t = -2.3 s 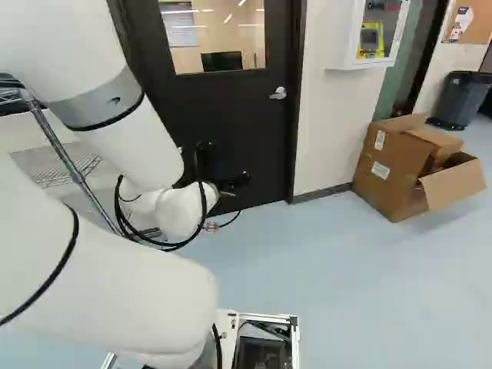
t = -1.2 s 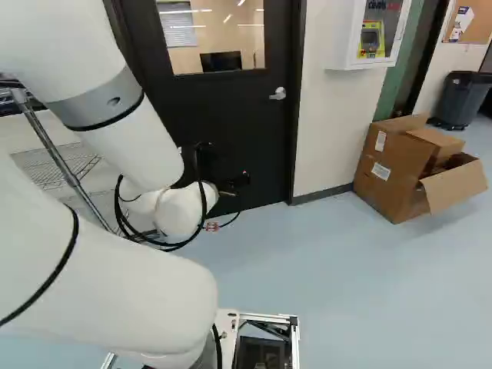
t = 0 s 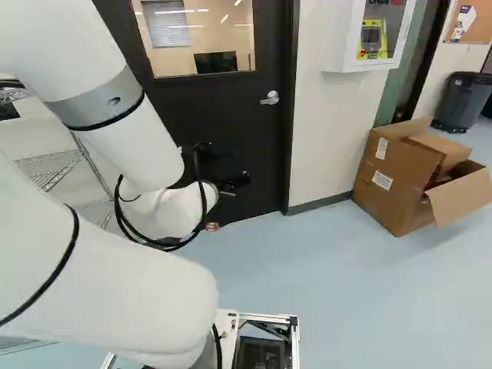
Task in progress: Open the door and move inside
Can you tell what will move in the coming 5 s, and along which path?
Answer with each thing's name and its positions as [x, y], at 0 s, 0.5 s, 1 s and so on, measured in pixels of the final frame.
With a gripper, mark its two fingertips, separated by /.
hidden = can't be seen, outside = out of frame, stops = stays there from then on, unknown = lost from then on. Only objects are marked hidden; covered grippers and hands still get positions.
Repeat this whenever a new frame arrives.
dark door with window and lever handle: [209, 105] [205, 108] [209, 109] [212, 111] [206, 114] [200, 116] [197, 117] stops
black robot gripper: [242, 175]/[248, 176] [242, 175]/[248, 176] [242, 175]/[248, 176] [242, 175]/[248, 176] [242, 175]/[248, 176] [242, 175]/[248, 176] [242, 175]/[248, 176] [242, 175]/[248, 176] [242, 166]/[248, 168] [242, 154]/[248, 156] [242, 143]/[248, 144]

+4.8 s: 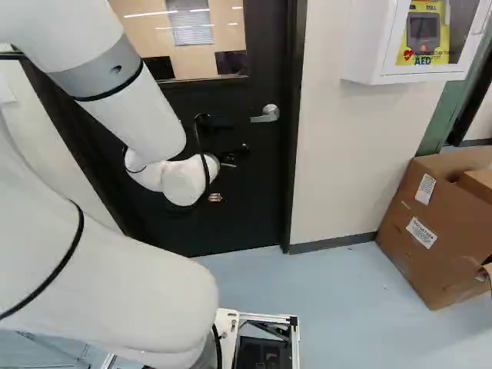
black robot gripper: [242, 147]/[248, 148] [242, 136]/[248, 138] [243, 125]/[248, 126] [244, 114]/[249, 115] [246, 110]/[251, 111] [248, 109]/[253, 111] [249, 112]/[254, 113] [251, 117]/[256, 119] [252, 125]/[257, 126] [253, 133]/[258, 135] [253, 136]/[258, 138]

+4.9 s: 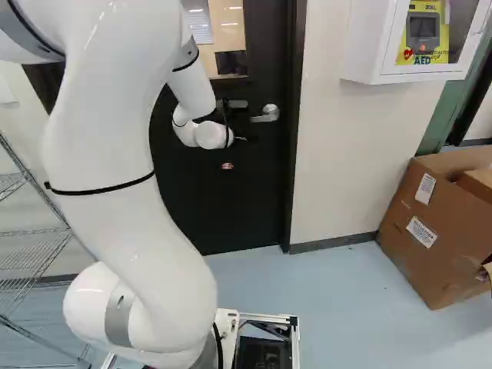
black robot gripper: [253, 137]/[258, 138] [255, 135]/[260, 136] [258, 131]/[263, 133] [258, 121]/[263, 123] [260, 111]/[265, 113] [262, 105]/[268, 107] [264, 107]/[268, 108] [264, 113]/[269, 114] [264, 120]/[269, 121] [264, 126]/[268, 127] [263, 131]/[268, 133]

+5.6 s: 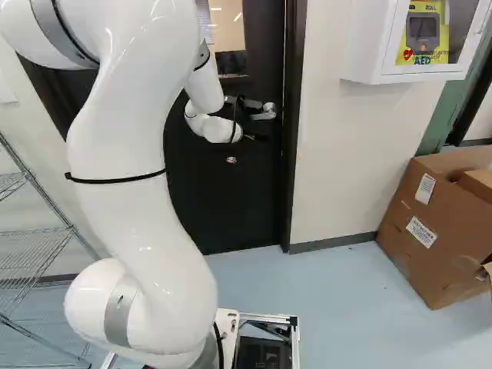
dark door with window and lever handle: [192, 118] [191, 116] [189, 115] [187, 114] [185, 113] [183, 112] [180, 111] [176, 109] stops
black robot gripper: [262, 137]/[267, 139] [256, 142]/[260, 144] [249, 141]/[253, 143] [244, 138]/[247, 141] [238, 136]/[242, 138] [233, 133]/[237, 135] [228, 131]/[232, 133] [224, 129]/[228, 130] [224, 129]/[228, 130] [227, 129]/[231, 131] [230, 130]/[234, 131]

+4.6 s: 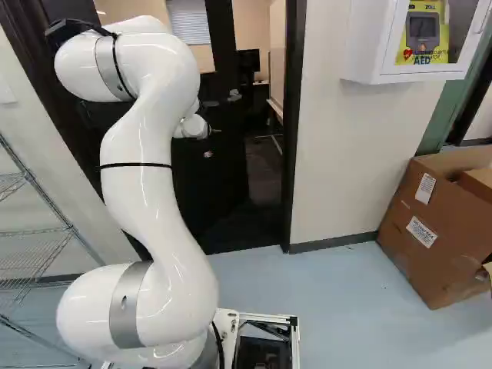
black robot gripper: [228, 129]/[231, 131] [231, 130]/[235, 131] [234, 130]/[239, 132] [238, 131]/[242, 132] [242, 134]/[247, 135] [246, 137]/[251, 139] [250, 140]/[255, 142] stops

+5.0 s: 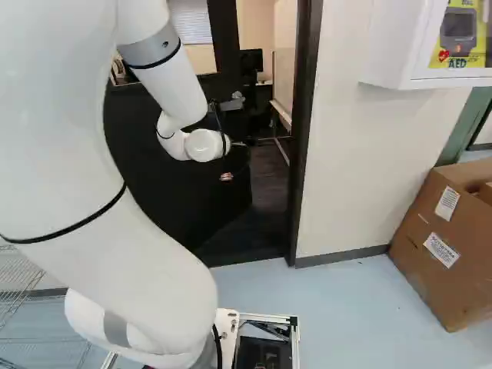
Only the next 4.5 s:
dark door with window and lever handle: [172, 111] [185, 115] [189, 119] [191, 122] [191, 123] [191, 124] [188, 123] [181, 122] [174, 121] [167, 120]
black robot gripper: [252, 141]/[257, 143] [252, 141]/[257, 143] [252, 141]/[257, 143] [252, 141]/[257, 143] [251, 140]/[255, 142] [249, 139]/[254, 141] [244, 137]/[249, 138] [237, 135]/[241, 136] [229, 133]/[233, 135] [221, 131]/[225, 133]

